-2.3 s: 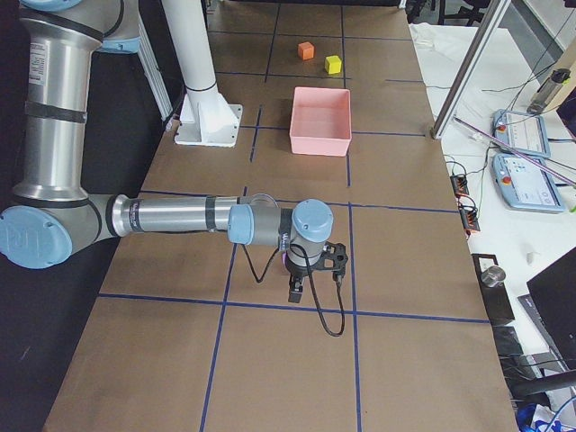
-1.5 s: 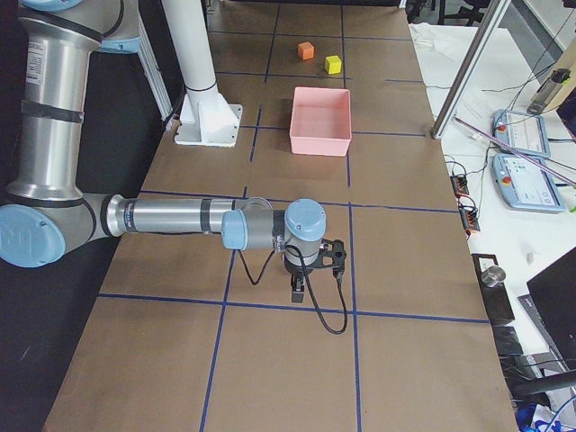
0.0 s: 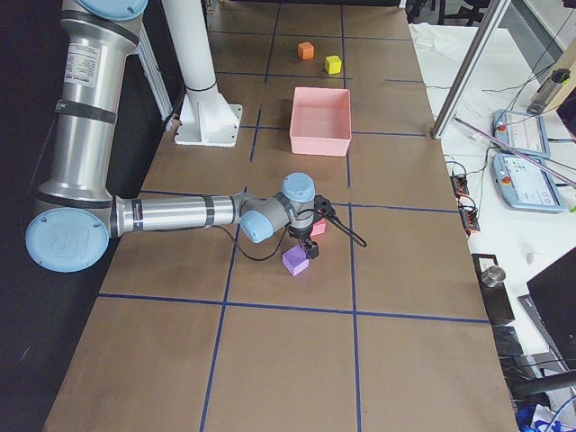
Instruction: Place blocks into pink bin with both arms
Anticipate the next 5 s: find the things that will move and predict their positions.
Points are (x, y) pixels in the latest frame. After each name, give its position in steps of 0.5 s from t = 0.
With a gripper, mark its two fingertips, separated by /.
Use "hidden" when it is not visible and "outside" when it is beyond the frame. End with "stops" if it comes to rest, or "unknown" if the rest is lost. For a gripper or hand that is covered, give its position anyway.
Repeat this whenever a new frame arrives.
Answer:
purple block: (295, 260) (295, 261) (295, 251) (297, 217) (301, 183) (310, 150) (318, 117) (320, 116) (317, 124) (314, 120) (313, 118)
robot's left gripper: outside outside outside outside outside/(320, 4) (322, 18)/(322, 24) (315, 28)/(318, 35) (307, 28)/(312, 35) (302, 35)/(308, 42) (302, 41)/(307, 48) (304, 46)/(309, 54)
robot's right gripper: (294, 237)/(309, 256) (292, 247)/(308, 265) (287, 254)/(301, 272) (288, 223)/(296, 237) (292, 167)/(297, 182) (304, 119)/(306, 133) (319, 102)/(318, 114) (319, 104)/(316, 117) (318, 94)/(315, 112) stops

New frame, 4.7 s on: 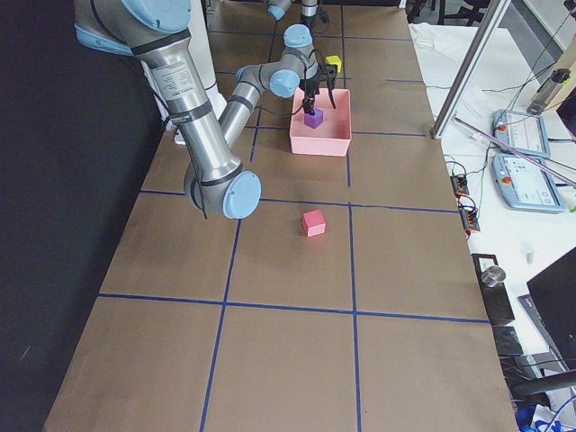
red block: (313, 222) (313, 222) (313, 222) (313, 222) (313, 222) (313, 222) (313, 222) (313, 221) (313, 219) (312, 205) (309, 165)
orange block: hidden hidden (311, 50) (319, 65) (327, 80) (315, 112) hidden hidden hidden hidden hidden
robot's left gripper: (303, 42)/(308, 50) (304, 48)/(308, 54) (310, 49)/(314, 53) (328, 56)/(335, 57) (325, 87)/(332, 89) (318, 112)/(325, 114) (313, 113)/(324, 117) (313, 110)/(324, 114) (315, 103)/(326, 105) (319, 81)/(328, 84) (321, 60)/(325, 66)
robot's right gripper: (317, 95)/(313, 114) (318, 96)/(313, 115) (317, 114)/(310, 132) (322, 143)/(318, 161) (328, 170)/(328, 189) (330, 192)/(332, 212) (326, 208)/(333, 228) (315, 207)/(324, 225) (308, 211)/(318, 228) (312, 194)/(318, 206) (320, 127)/(322, 140)

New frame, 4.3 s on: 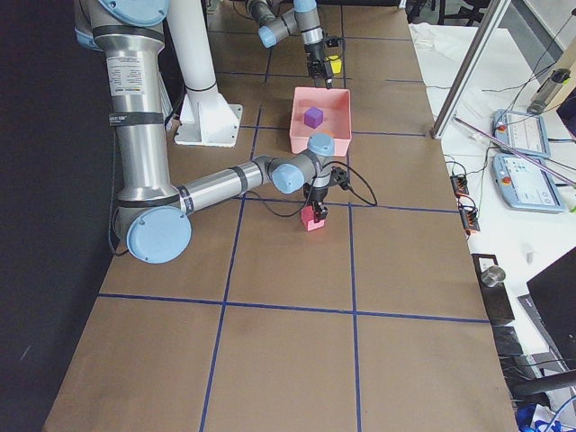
red block: (312, 218) (310, 178) (308, 138) (306, 114) (307, 122) (308, 127) stops
yellow block: (333, 64) (333, 64) (333, 64) (333, 64) (333, 64) (333, 64) (333, 64) (334, 64) (338, 62) (337, 72) (331, 88)
robot's left gripper: (319, 88)/(330, 90) (320, 68)/(325, 73) (322, 48)/(325, 55) (323, 45)/(327, 53) (322, 49)/(327, 57) (324, 53)/(329, 63) (327, 57)/(332, 66) (330, 60)/(335, 68) (335, 58)/(339, 62) (331, 72)/(337, 73) (330, 85)/(336, 87)
robot's right gripper: (310, 208)/(317, 220) (320, 147)/(324, 159) (313, 108)/(312, 119) (306, 105)/(304, 115) (305, 108)/(303, 119) (309, 95)/(306, 112) (312, 100)/(308, 119) (312, 101)/(308, 121) (314, 108)/(309, 127) (316, 124)/(314, 143) (315, 132)/(312, 151)

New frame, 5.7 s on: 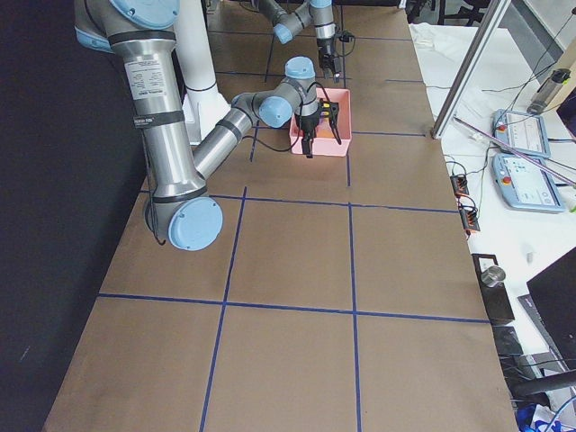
robot's left gripper: (328, 79)/(337, 83) (320, 64)/(325, 69) (316, 32)/(314, 42) (319, 2)/(314, 11) outside outside outside outside stops
robot's right gripper: (314, 138)/(310, 157) (316, 150)/(315, 169) (319, 174)/(321, 195) (315, 217)/(320, 244) (289, 250)/(293, 280) (288, 257)/(291, 288) (288, 264)/(291, 295) (287, 266)/(290, 297) (288, 263)/(290, 294) stops

